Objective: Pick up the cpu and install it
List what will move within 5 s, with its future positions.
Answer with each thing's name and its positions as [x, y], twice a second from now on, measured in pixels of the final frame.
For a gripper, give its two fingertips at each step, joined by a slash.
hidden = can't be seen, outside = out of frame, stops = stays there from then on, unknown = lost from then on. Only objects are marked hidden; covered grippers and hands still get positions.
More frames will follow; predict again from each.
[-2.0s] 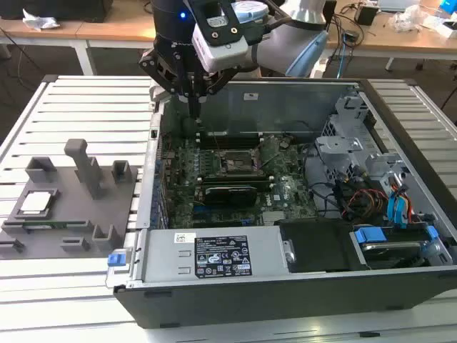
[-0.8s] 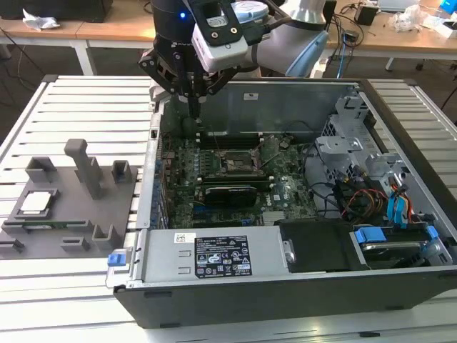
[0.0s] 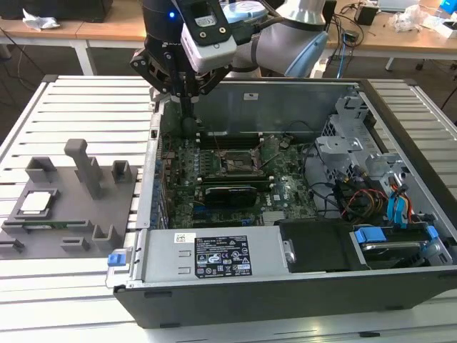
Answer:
gripper: [189, 115]/[188, 115] [182, 115]/[182, 115] [176, 116]/[176, 116] [170, 116]/[170, 116] [162, 116]/[161, 116] [147, 116]/[147, 116] [135, 116]/[135, 116] [125, 116]/[125, 116] [113, 116]/[113, 116] [101, 116]/[101, 116] [88, 116]/[87, 116]

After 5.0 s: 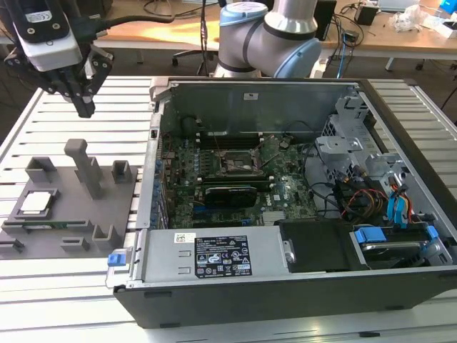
gripper: [88, 116]/[87, 116] [81, 116]/[80, 116] [76, 116]/[75, 116] [69, 116]/[68, 116] [63, 116]/[62, 116] [58, 116]/[57, 116] [52, 116]/[52, 116] [48, 117]/[48, 117] [44, 120]/[43, 120] [40, 123]/[40, 123] [35, 125]/[34, 125]

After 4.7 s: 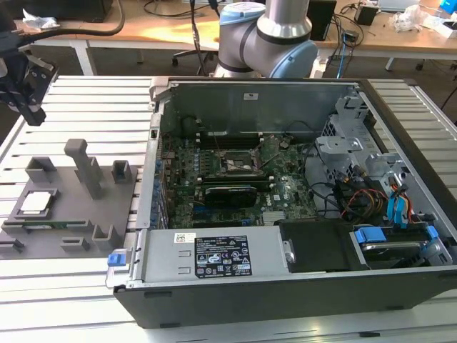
gripper: [38, 124]/[38, 124] [33, 125]/[32, 125] [27, 127]/[27, 127] [23, 129]/[23, 129] [20, 131]/[19, 131] [20, 137]/[20, 137] [24, 143]/[23, 143] stops

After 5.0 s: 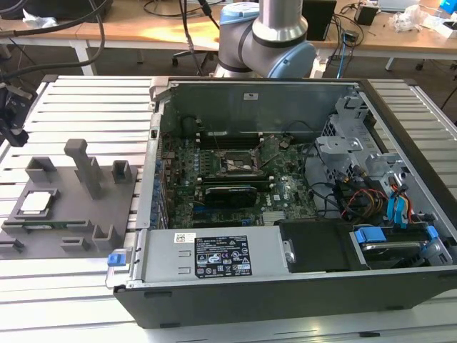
gripper: [22, 144]/[22, 144] [21, 145]/[21, 145] [20, 146]/[19, 146] [18, 146]/[17, 146] [15, 147]/[15, 147] [13, 147]/[13, 147] [11, 148]/[11, 148] [10, 148]/[9, 148] [8, 150]/[8, 150] [8, 152]/[7, 152] [10, 156]/[10, 156]

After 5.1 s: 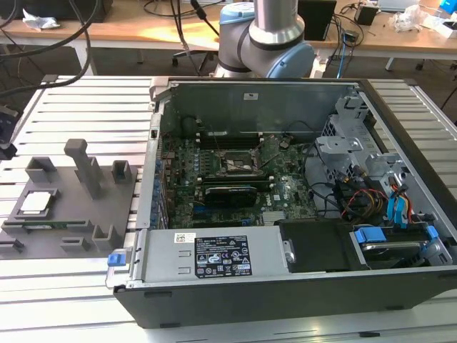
gripper: [11, 157]/[10, 157] [12, 160]/[12, 160] [13, 163]/[13, 163] [15, 166]/[14, 166] [17, 170]/[16, 170] [18, 173]/[18, 173] [20, 177]/[20, 177] [22, 183]/[22, 183] [25, 190]/[25, 190] [27, 194]/[27, 194] [30, 198]/[30, 198]

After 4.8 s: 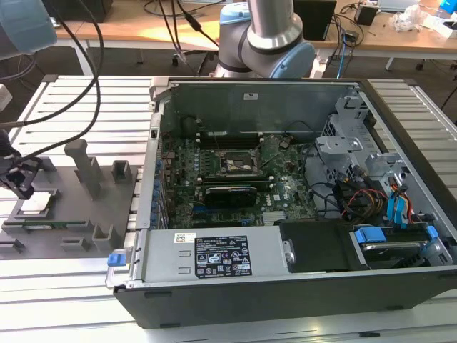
gripper: [29, 196]/[29, 196] [31, 199]/[30, 199] [31, 199]/[31, 199] [31, 199]/[30, 199] [38, 199]/[23, 199] [44, 199]/[16, 198] [45, 199]/[14, 198] [47, 202]/[17, 201] [48, 202]/[18, 202] stops

